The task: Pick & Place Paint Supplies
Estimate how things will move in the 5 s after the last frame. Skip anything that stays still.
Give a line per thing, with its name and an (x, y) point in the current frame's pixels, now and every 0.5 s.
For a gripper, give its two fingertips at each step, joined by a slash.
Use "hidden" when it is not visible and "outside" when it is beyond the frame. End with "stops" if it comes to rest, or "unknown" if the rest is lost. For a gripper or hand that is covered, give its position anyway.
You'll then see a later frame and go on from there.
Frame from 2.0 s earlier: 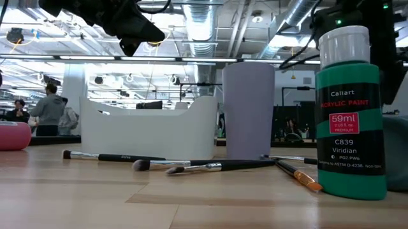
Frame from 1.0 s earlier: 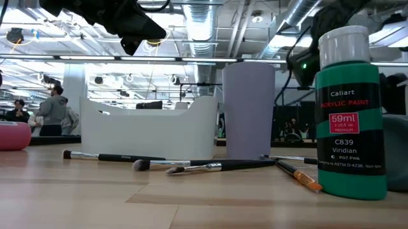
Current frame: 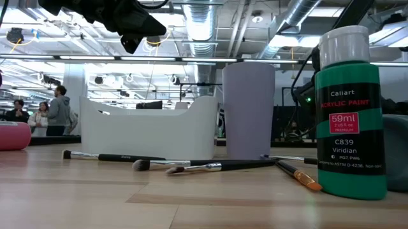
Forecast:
dark blue paint bottle: hidden hidden hidden hidden hidden hidden hidden hidden hidden (294, 102) (259, 39)
robot's right gripper: outside (406, 163)/outside (407, 162)/outside outside (407, 164)/outside (372, 159)/(386, 152) (363, 159)/(378, 153) (363, 159)/(375, 155) (358, 156)/(364, 153) (300, 112)/(306, 114) (256, 38)/(257, 45)

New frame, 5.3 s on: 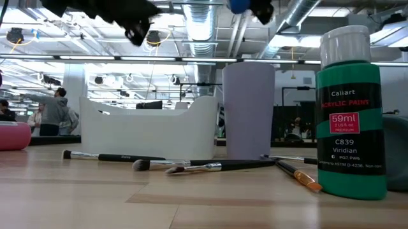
dark blue paint bottle: (237, 1) (192, 3) (177, 13) (176, 12) (175, 11) (173, 10) (172, 13) (171, 16) (162, 42) (156, 57) (151, 66)
robot's left gripper: (155, 6)/(155, 6) (152, 34)/(143, 23) (158, 26)/(140, 1) (166, 5)/outside outside outside outside (176, 1)/outside (169, 36)/(167, 29) (167, 47)/(165, 41) (162, 58)/(160, 53)
robot's right gripper: outside/(227, 7) (182, 6)/(184, 17) (168, 19)/(172, 29) (167, 18)/(171, 28) (162, 12)/(167, 23) (162, 12)/(167, 22) (162, 11)/(168, 24) (168, 17)/(179, 37) (175, 24)/(186, 37) (189, 38)/(198, 47) outside/(198, 22)

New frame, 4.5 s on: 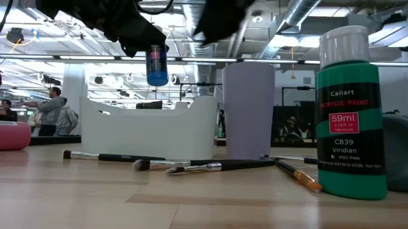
dark blue paint bottle: (156, 57) (151, 66) (152, 80) (146, 94) (141, 108) (137, 117) (137, 122) (136, 125) stops
robot's left gripper: (167, 47)/(165, 41) (162, 58)/(160, 53) (164, 70)/(163, 66) (162, 101)/(162, 99) (149, 101)/(150, 100) (148, 105)/(149, 105) (145, 113)/(147, 113) (145, 114)/(148, 114) (145, 114)/(148, 114) (146, 112)/(149, 113) (147, 110)/(150, 110)
robot's right gripper: (189, 38)/(198, 47) outside/(198, 22) outside outside outside outside stops

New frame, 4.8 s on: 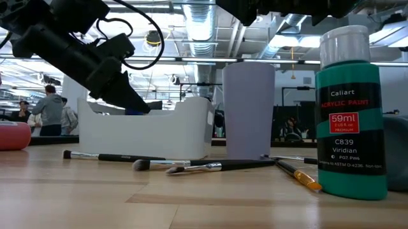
robot's left gripper: (147, 111)/(150, 110) (147, 110)/(150, 110) (146, 95)/(148, 92) (140, 83)/(143, 81) (167, 52)/(173, 52) (184, 64)/(189, 62) (193, 102)/(197, 100) (182, 90)/(187, 91) (193, 93)/(195, 88) (202, 123)/(203, 120) (202, 125)/(204, 125)
robot's right gripper: outside/(215, 1) outside/(215, 1) outside/(215, 2) outside/(215, 2) outside/(215, 8) outside/(217, 22) (228, 19)/(220, 39) (229, 26)/(223, 46) (229, 27)/(223, 46) (230, 30)/(224, 49) (232, 35)/(226, 54)

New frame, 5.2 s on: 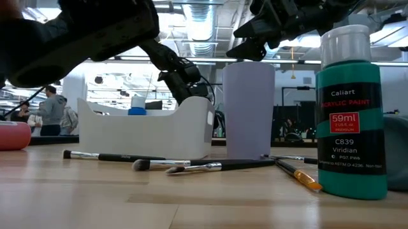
light blue paint bottle: hidden hidden hidden hidden hidden hidden hidden (203, 118) (203, 94) (183, 59) (182, 16)
robot's left gripper: (200, 126)/(203, 125) (195, 131)/(197, 130) (185, 139)/(187, 138) (188, 139)/(190, 139) (186, 144)/(188, 144) (186, 147)/(187, 147) (185, 140)/(186, 139) (193, 121)/(194, 119) (193, 101)/(193, 98) (181, 69)/(181, 65) (187, 27)/(184, 20)
robot's right gripper: (232, 35)/(226, 54) (232, 35)/(226, 54) (232, 35)/(226, 54) (232, 35)/(226, 54) (232, 35)/(226, 54) (232, 35)/(226, 54) (232, 35)/(226, 54) (232, 33)/(226, 54) (233, 30)/(226, 51) (227, 4)/(219, 29) outside/(216, 16)

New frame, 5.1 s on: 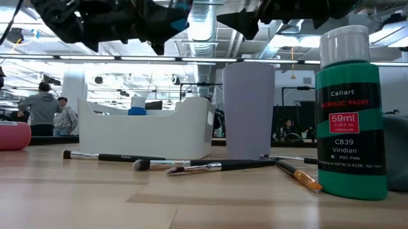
light blue paint bottle: (182, 8) (191, 17) (189, 13) (186, 7) (181, 1) stops
robot's left gripper: (187, 22)/(185, 14) (195, 35)/(193, 27) (192, 35)/(190, 27) (190, 17)/(187, 8) (188, 2)/outside (188, 3)/outside (187, 8)/outside (187, 7)/outside (187, 8)/outside stops
robot's right gripper: outside/(216, 17) outside/(205, 23) (201, 3)/(202, 30) outside/(199, 9) outside outside outside outside outside outside outside/(178, 0)

